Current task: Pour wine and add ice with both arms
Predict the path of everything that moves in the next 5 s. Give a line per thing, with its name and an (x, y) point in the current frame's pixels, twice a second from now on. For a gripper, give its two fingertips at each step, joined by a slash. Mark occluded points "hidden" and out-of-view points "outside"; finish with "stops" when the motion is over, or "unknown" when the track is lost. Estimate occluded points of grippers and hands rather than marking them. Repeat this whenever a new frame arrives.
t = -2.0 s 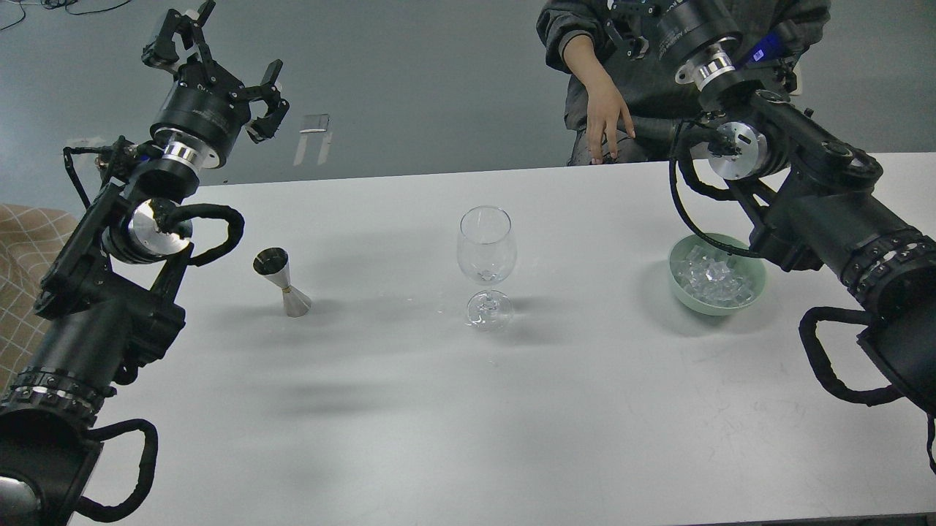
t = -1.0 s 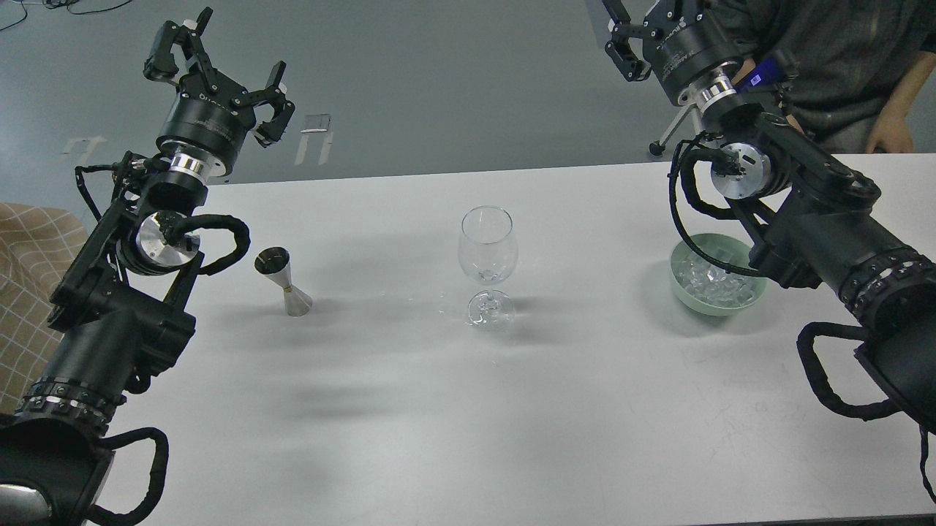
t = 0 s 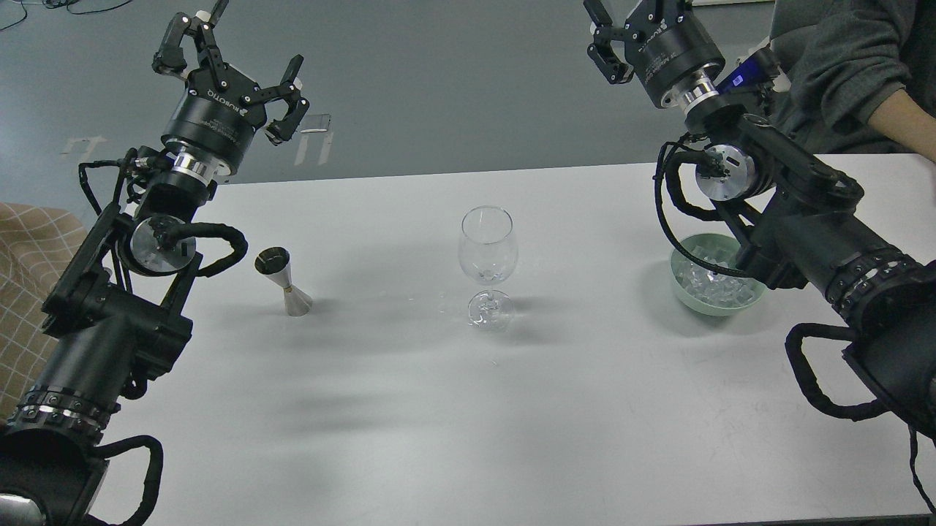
robot's left gripper: (224, 3)/(294, 55) (218, 6)/(288, 57) (196, 2)/(268, 56) (145, 130)/(222, 170) (184, 261)/(255, 283) (213, 312)/(277, 327) (223, 293)/(285, 307) (242, 286)/(303, 300) (246, 271)/(305, 285) (260, 271)/(299, 281) (273, 270)/(291, 275)
robot's right gripper: outside/(590, 1) outside/(590, 0) outside outside/(590, 0) outside/(591, 6) outside/(591, 6) outside/(590, 10) outside/(579, 23) stops

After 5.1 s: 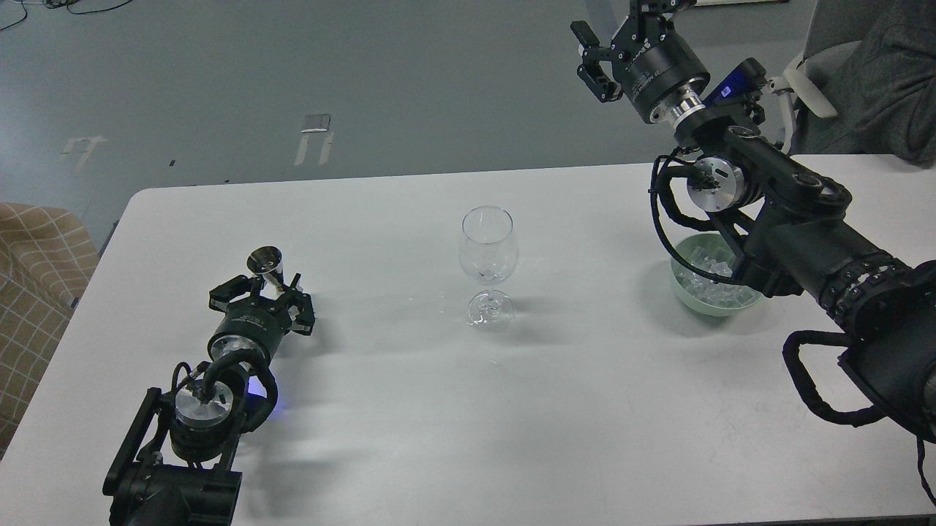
steel jigger: (275, 281) (275, 272) (280, 223) (327, 184) (381, 177) (412, 180) (431, 186) (443, 191) (433, 184) (437, 181) (437, 170)
robot's left gripper: (277, 270)/(287, 273) (277, 267)/(277, 267) (281, 210)/(281, 210) (349, 172)/(349, 172) (393, 181)/(393, 181) (412, 170)/(412, 170) (432, 180)/(432, 180) (439, 185)/(439, 185) (423, 171)/(423, 171) (434, 163)/(434, 163) (428, 149)/(428, 149)
robot's right gripper: outside/(577, 24) outside/(577, 23) outside/(581, 26) (669, 25)/(631, 83) (683, 42)/(645, 99) stops

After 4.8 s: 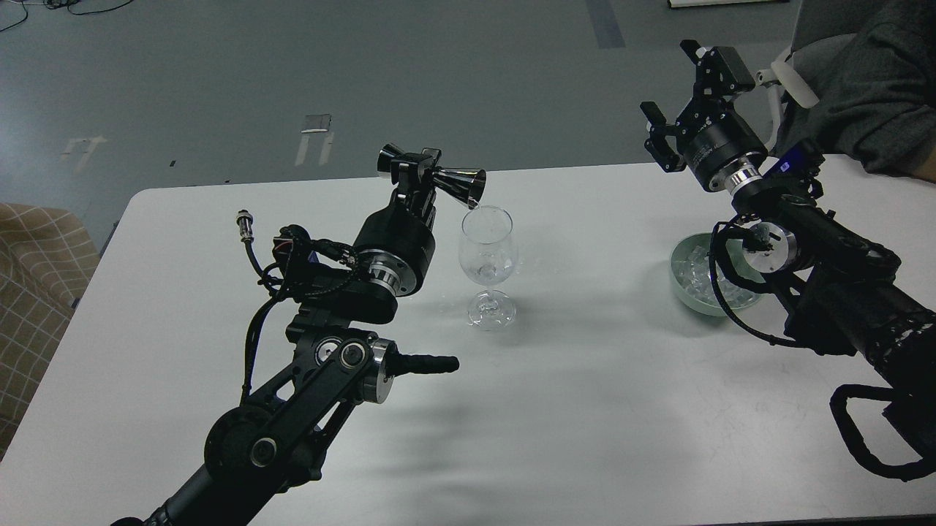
steel jigger: (434, 174) (442, 162) (384, 114) (261, 195) (252, 267) (253, 276) (260, 285) (259, 291) stops
robot's left gripper: (435, 157)/(435, 157) (447, 139)/(447, 139) (364, 103)/(364, 103) (263, 189)/(266, 190) (252, 256)/(260, 258) (245, 258)/(270, 264) (245, 260)/(276, 268) (237, 261)/(284, 273) (244, 267)/(304, 286) (241, 269)/(301, 289) (238, 272)/(298, 290)

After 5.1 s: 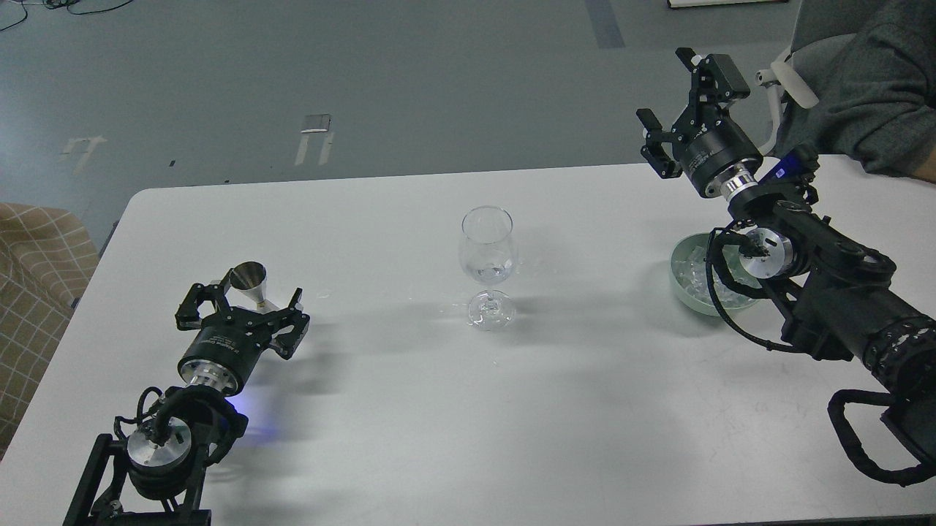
robot's left gripper: (234, 273)/(295, 290) (212, 290)/(274, 306) (120, 311)/(191, 326) outside/(79, 180) (107, 33)/(165, 92) outside/(199, 54) (192, 2)/(250, 63) (195, 8)/(253, 68) stops
robot's right gripper: (680, 56)/(643, 111) (680, 55)/(643, 111) (682, 53)/(645, 109) (690, 30)/(650, 88) (738, 3)/(695, 65) (812, 70)/(834, 104) (753, 250)/(801, 227) (713, 277)/(742, 261) (707, 277)/(732, 264) (706, 277)/(728, 266) (722, 275)/(722, 275)

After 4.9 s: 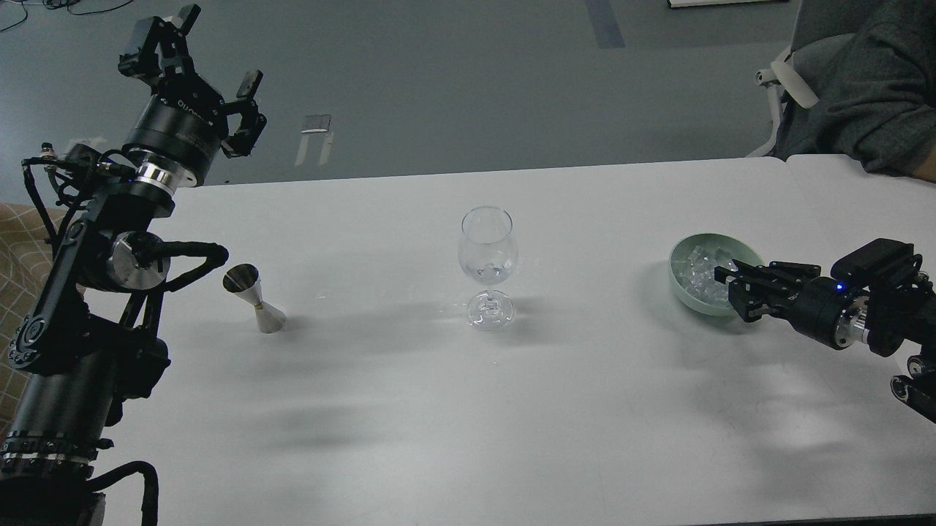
clear ice cube: (725, 269) (738, 196) (687, 75) (564, 115) (497, 168) (490, 196) (488, 217) (490, 267) stops
robot's left gripper: (193, 9)/(253, 69) (193, 7)/(253, 67) (193, 1)/(254, 62) (197, 5)/(257, 65) (199, 6)/(258, 67) (197, 7)/(257, 67) (193, 6)/(254, 66) (190, 5)/(251, 65) (185, 6)/(248, 65) (186, 2)/(245, 62) outside/(321, 50)
robot's right gripper: (720, 277)/(724, 275) (732, 209)/(732, 209) (687, 73)/(687, 73) (547, 132)/(547, 132) (495, 189)/(495, 189) (498, 207)/(498, 207) (485, 224)/(493, 208) (483, 230)/(495, 203) outside outside outside

